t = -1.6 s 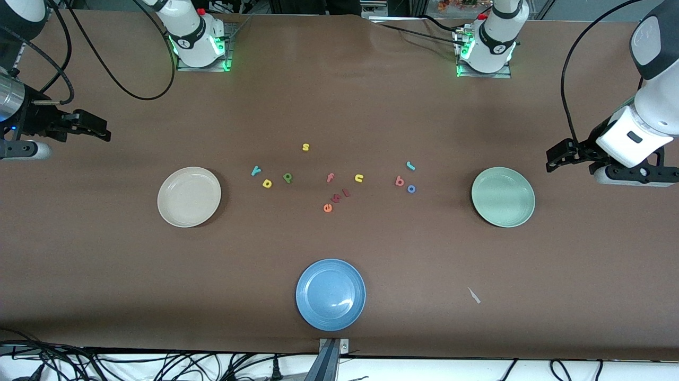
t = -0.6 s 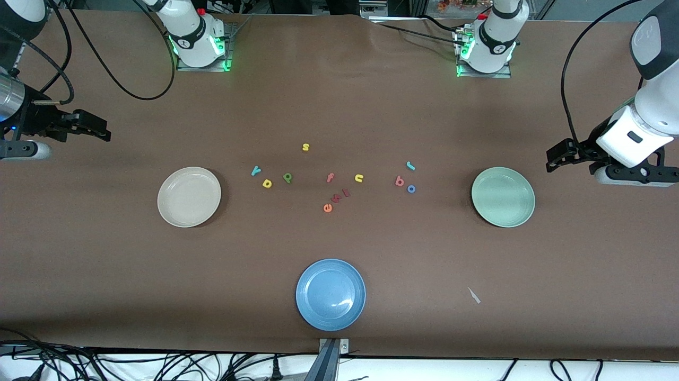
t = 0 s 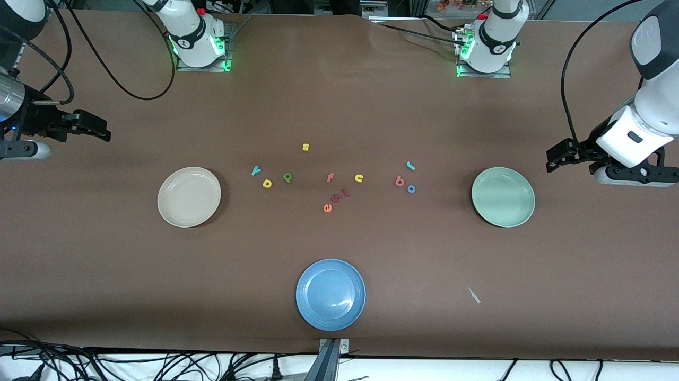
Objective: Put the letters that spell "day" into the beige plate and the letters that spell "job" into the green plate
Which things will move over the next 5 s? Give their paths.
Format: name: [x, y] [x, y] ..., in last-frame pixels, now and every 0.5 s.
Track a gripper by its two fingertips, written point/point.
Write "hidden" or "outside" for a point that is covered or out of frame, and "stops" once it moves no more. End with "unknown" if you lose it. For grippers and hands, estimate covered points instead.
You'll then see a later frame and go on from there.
robot's left gripper: [549, 168]/[589, 170] [549, 168]/[589, 170] [549, 168]/[589, 170] [549, 168]/[589, 170] [549, 168]/[589, 170] [549, 168]/[589, 170] [549, 168]/[589, 170] [548, 168]/[588, 170] [547, 168]/[587, 170] [517, 176]/[555, 180] [457, 178]/[492, 176]
robot's right gripper: [68, 138]/[108, 137] [68, 138]/[108, 137] [68, 138]/[108, 138] [68, 138]/[108, 138] [68, 138]/[108, 138] [69, 138]/[108, 138] [69, 139]/[108, 138] [69, 139]/[109, 138] [73, 140]/[112, 139] [80, 142]/[119, 141] [91, 146]/[129, 144]

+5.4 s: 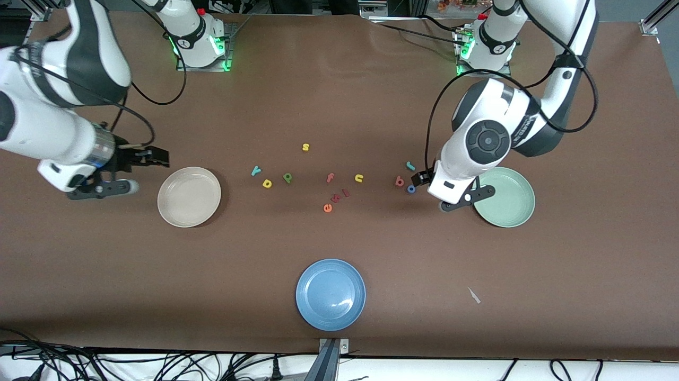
robot's left gripper: [421, 181]/[452, 170] [404, 178]/[428, 165] [406, 172]/[424, 160] [406, 172]/[420, 163] [403, 174]/[417, 164] [404, 172]/[414, 165] [409, 168]/[411, 167] [445, 176]/[448, 175] [502, 184]/[504, 184] [514, 195]/[517, 195] [494, 200]/[512, 199]
robot's right gripper: [131, 168]/[165, 163] [180, 175]/[212, 173] [209, 176]/[237, 182] [227, 171]/[253, 179] [233, 169]/[257, 177] [243, 166]/[267, 173] [244, 163]/[268, 169] [242, 164]/[265, 170] [243, 167]/[265, 172] [247, 168]/[263, 172] [252, 170]/[260, 172]

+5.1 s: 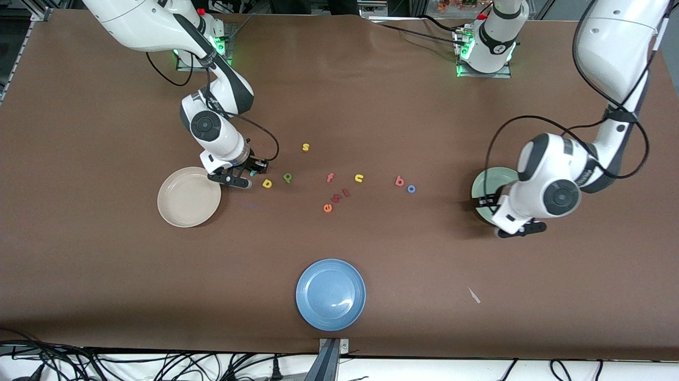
teal letter y: [255, 171] [232, 176] [197, 178] [201, 180] [204, 181] stops
yellow letter a: [267, 183] [267, 183] [267, 183] [267, 183] [267, 183] [267, 183] [267, 183] [267, 183] [267, 183] [263, 185] [237, 188]
robot's left gripper: [476, 200]/[500, 196] [422, 197]/[447, 185] [402, 195]/[423, 184] [400, 193]/[419, 183] [402, 192]/[415, 185] [404, 192]/[412, 187] [406, 192]/[412, 189] [441, 200]/[448, 197] [494, 196]/[502, 194] [498, 194]/[511, 192] [457, 195]/[485, 189]
robot's right gripper: [251, 170]/[259, 172] [229, 173]/[236, 175] [194, 175]/[202, 175] [187, 175]/[200, 175] [190, 173]/[209, 175] [233, 174]/[252, 177] [255, 178]/[274, 182] [258, 180]/[276, 184] [261, 182]/[273, 184] [263, 182]/[271, 184] [234, 187]/[242, 188]

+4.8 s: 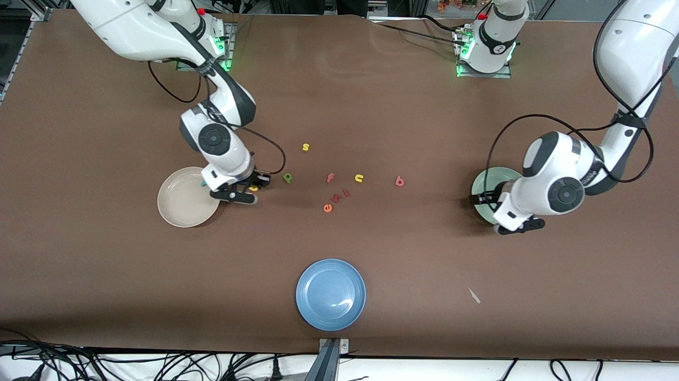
yellow letter a: [254, 187] [207, 191] [191, 200] [191, 204] stops
green letter d: [287, 178] [287, 178] [287, 178] [287, 178] [287, 178] [287, 178] [287, 178] [287, 178] hidden hidden [185, 189]
red letter b: [399, 181] [399, 181] hidden hidden hidden hidden hidden hidden hidden hidden [483, 192]
robot's left gripper: [475, 198]/[500, 193] [417, 187]/[445, 179] [393, 182]/[419, 177] [389, 178]/[413, 175] [391, 178]/[413, 177] [395, 179]/[406, 178] [398, 180]/[404, 179] [421, 188]/[428, 188] [481, 188]/[489, 188] [488, 188]/[500, 189] [494, 192]/[526, 194]
robot's right gripper: [251, 185]/[259, 186] [198, 190]/[207, 190] [172, 192]/[190, 190] [183, 187]/[209, 187] [242, 176]/[266, 180] [270, 172]/[291, 178] [275, 172]/[297, 177] [280, 176]/[294, 179] [281, 179]/[289, 181] [229, 192]/[239, 193] [177, 190]/[188, 189]

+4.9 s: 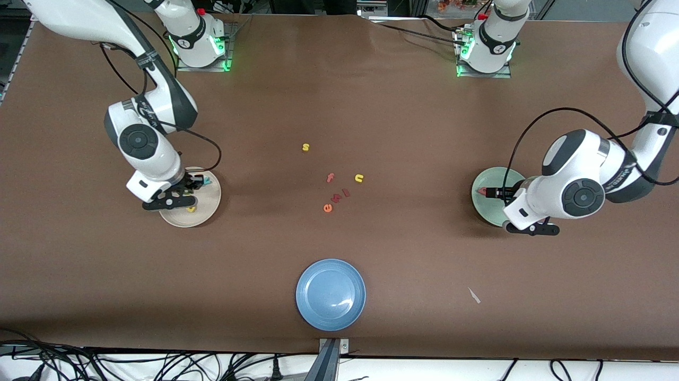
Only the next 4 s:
robot's left gripper: [493, 192]/[523, 194] [489, 192]/[525, 194] [503, 197]/[541, 196] [525, 199]/[561, 198] [548, 197]/[585, 197] [546, 197]/[583, 196] [554, 198]/[592, 198] [560, 196]/[600, 198] [564, 196]/[604, 198]
robot's right gripper: [181, 192]/[191, 191] [167, 186]/[194, 183] [162, 184]/[193, 184] [150, 171]/[183, 173] [120, 148]/[157, 150] [68, 129]/[111, 128] [67, 125]/[109, 123] [76, 126]/[117, 122] [84, 128]/[124, 124]

